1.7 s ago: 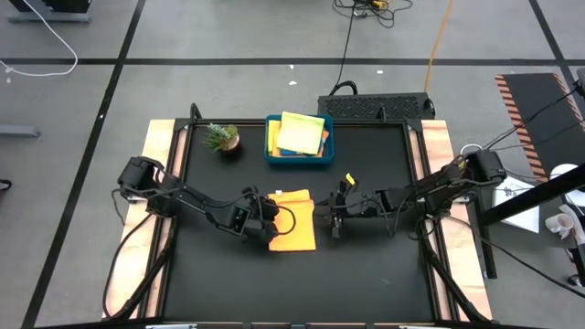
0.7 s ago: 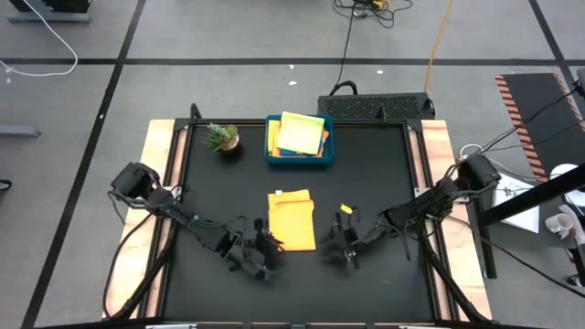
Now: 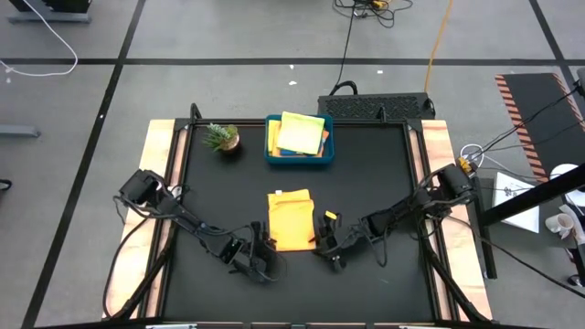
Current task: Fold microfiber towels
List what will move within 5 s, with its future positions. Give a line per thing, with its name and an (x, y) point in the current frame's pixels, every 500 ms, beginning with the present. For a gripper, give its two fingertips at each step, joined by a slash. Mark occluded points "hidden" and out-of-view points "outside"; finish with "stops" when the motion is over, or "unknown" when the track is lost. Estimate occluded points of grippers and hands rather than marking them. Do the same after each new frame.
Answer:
left gripper: (275, 249)/(276, 240) (277, 243)/(279, 238) (289, 242)/(290, 240) (303, 243)/(303, 241) (302, 242)/(302, 240) (299, 240)/(299, 238) (294, 235)/(294, 232) (291, 226)/(292, 223) (289, 218)/(290, 215) (287, 212)/(288, 209) (288, 210)/(289, 208)
right gripper: (312, 251)/(309, 240) (312, 247)/(310, 239) (308, 246)/(308, 240) (305, 247)/(306, 241) (305, 247)/(306, 241) (303, 247)/(305, 238) (300, 242)/(303, 226) (302, 236)/(306, 220) (310, 228)/(311, 216) (315, 222)/(314, 213) (312, 222)/(311, 216)

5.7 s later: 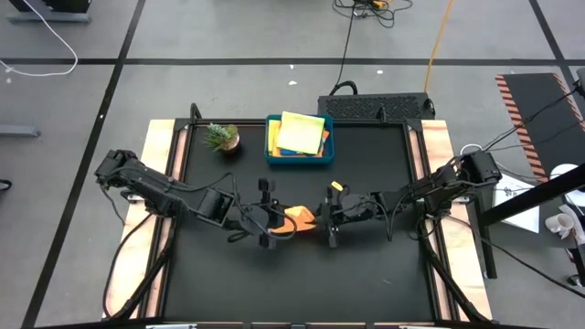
orange microfiber towel: (293, 220) (299, 179) (303, 146) (302, 146) (302, 146) (302, 146) (298, 143) (298, 140) stops
left gripper: (290, 208)/(291, 207) (284, 175)/(284, 172) (281, 141)/(282, 138) (282, 140)/(283, 137) (283, 138)/(284, 136) (284, 137)/(285, 134) (282, 132)/(282, 129) (280, 134)/(284, 126) (278, 139)/(284, 128) (276, 146)/(276, 139) (239, 168)/(237, 165)
right gripper: (306, 223)/(308, 220) (324, 177)/(324, 174) (323, 141)/(324, 136) (322, 139)/(322, 135) (321, 136)/(321, 133) (320, 134)/(320, 132) (317, 131)/(317, 128) (321, 133)/(318, 124) (313, 136)/(313, 126) (327, 143)/(327, 132) (358, 156)/(360, 151)

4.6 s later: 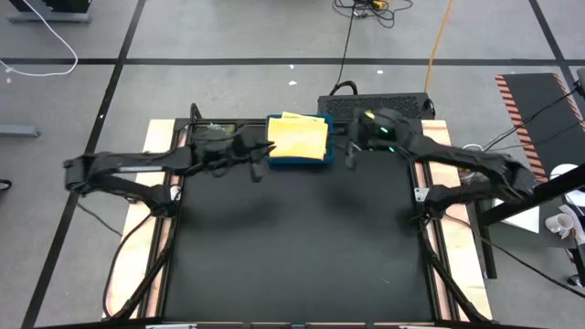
left gripper: (276, 147)/(274, 142) (236, 171)/(234, 169) (226, 185)/(226, 183) (230, 196)/(230, 194) (231, 201)/(231, 199) (231, 203)/(231, 202) (229, 206)/(229, 204) (224, 214)/(224, 212) (224, 217)/(224, 215) (226, 211)/(226, 209) (227, 210)/(227, 208)
right gripper: (331, 145)/(331, 133) (361, 160)/(362, 156) (369, 177)/(369, 176) (364, 182)/(364, 180) (363, 185)/(363, 183) (366, 180)/(366, 179) (366, 183)/(366, 181) stops

